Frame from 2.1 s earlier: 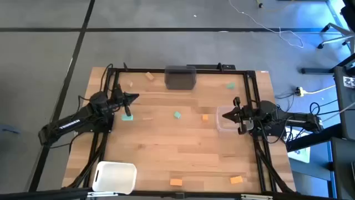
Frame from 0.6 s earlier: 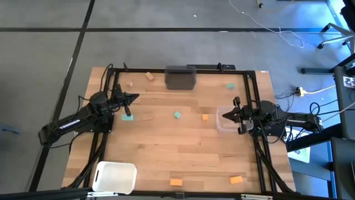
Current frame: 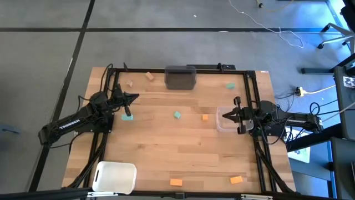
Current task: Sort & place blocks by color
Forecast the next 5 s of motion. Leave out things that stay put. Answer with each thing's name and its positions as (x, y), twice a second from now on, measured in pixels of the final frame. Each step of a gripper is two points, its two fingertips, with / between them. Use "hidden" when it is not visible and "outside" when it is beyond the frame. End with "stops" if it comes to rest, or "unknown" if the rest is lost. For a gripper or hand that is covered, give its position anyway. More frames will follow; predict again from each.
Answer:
robot's left gripper: (139, 95)/(139, 95) (138, 92)/(138, 92) (130, 87)/(130, 87) (130, 93)/(130, 93) (125, 101)/(125, 102) (129, 102)/(131, 103) (130, 101)/(132, 102) (130, 100)/(132, 101) (134, 97)/(138, 100) (143, 103)/(143, 109) (146, 109)/(145, 115)

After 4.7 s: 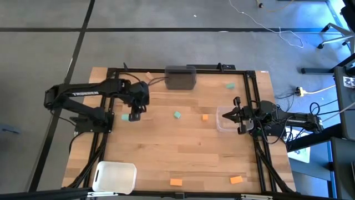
robot's left gripper: (144, 106)/(144, 112) (148, 110)/(147, 116) (148, 113)/(148, 118) (148, 111)/(148, 117) (147, 114)/(148, 119) (147, 114)/(148, 119) (148, 117)/(150, 121) (141, 123)/(142, 127) (121, 147)/(122, 151) (118, 168)/(118, 173) (122, 175)/(123, 180)
robot's right gripper: (222, 116)/(222, 116) (222, 116)/(222, 115) (223, 113)/(223, 112) (222, 111)/(222, 111) (219, 110)/(219, 110) (219, 110)/(219, 110) (219, 110)/(219, 110) (219, 110)/(219, 109) (219, 110)/(219, 110) (215, 106)/(215, 106) (210, 104)/(210, 104)

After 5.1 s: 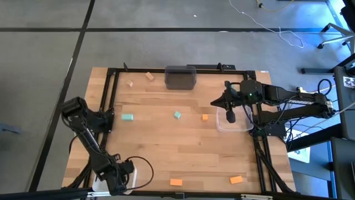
robot's left gripper: (122, 175)/(123, 180) (122, 173)/(123, 181) (121, 160)/(124, 167) (128, 125)/(131, 132) (130, 119)/(133, 126) (131, 116)/(134, 123) stops
robot's right gripper: (210, 104)/(210, 104) (210, 104)/(210, 104) (210, 104)/(210, 104) (211, 102)/(211, 101) (208, 106)/(209, 99) (208, 113)/(208, 106) (206, 121)/(205, 115) (206, 121)/(205, 115) (202, 116)/(201, 110) stops

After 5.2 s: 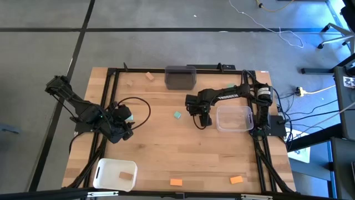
robot's left gripper: (131, 115)/(135, 123) (131, 115)/(135, 123) (132, 114)/(135, 121) (133, 111)/(137, 119) (135, 110)/(139, 117) (136, 111)/(140, 117) (136, 111)/(140, 118) (125, 115)/(129, 122) (132, 110)/(133, 118) (126, 113)/(128, 120) (128, 114)/(128, 121)
robot's right gripper: (202, 118)/(201, 112) (203, 117)/(203, 113) (216, 113)/(217, 109) (233, 113)/(235, 109) (232, 123)/(235, 120) (231, 123)/(236, 118) (226, 121)/(230, 117) (218, 107)/(221, 101) stops

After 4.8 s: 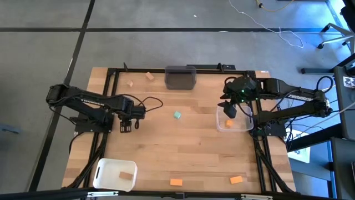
long teal block: hidden hidden (127, 117) (129, 117) (138, 114) hidden (177, 75) (176, 78) (177, 77) hidden hidden
robot's left gripper: (128, 115)/(128, 122) (129, 114)/(130, 121) (130, 114)/(130, 121) (130, 117)/(130, 122) (146, 110)/(147, 114) (165, 79)/(166, 83) (181, 71)/(183, 74) (180, 75)/(181, 78) (178, 73)/(181, 78) (176, 87)/(176, 93) (181, 108)/(177, 113)
robot's right gripper: (218, 105)/(220, 99) (218, 105)/(220, 99) (218, 105)/(220, 99) (218, 105)/(220, 99) (218, 105)/(220, 99) (218, 105)/(220, 98) (218, 95)/(223, 90) (219, 94)/(223, 89) (219, 95)/(223, 89) (217, 99)/(220, 92) (217, 99)/(219, 92)

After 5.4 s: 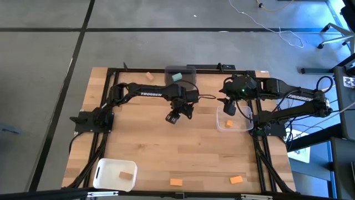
robot's left gripper: (181, 111)/(178, 117) (180, 112)/(177, 117) (178, 114)/(176, 117) (183, 102)/(182, 106) (181, 76)/(182, 79) (179, 80)/(180, 83) (179, 80)/(180, 84) (177, 80)/(178, 84) (178, 71)/(179, 76) stops
robot's right gripper: (217, 99)/(219, 92) (217, 99)/(219, 92) (217, 99)/(219, 92) (217, 99)/(219, 92) (217, 99)/(219, 92) (217, 99)/(219, 92) (217, 99)/(219, 92) (218, 95)/(222, 88) (227, 87)/(233, 83) (232, 86)/(236, 81) (229, 85)/(232, 80)

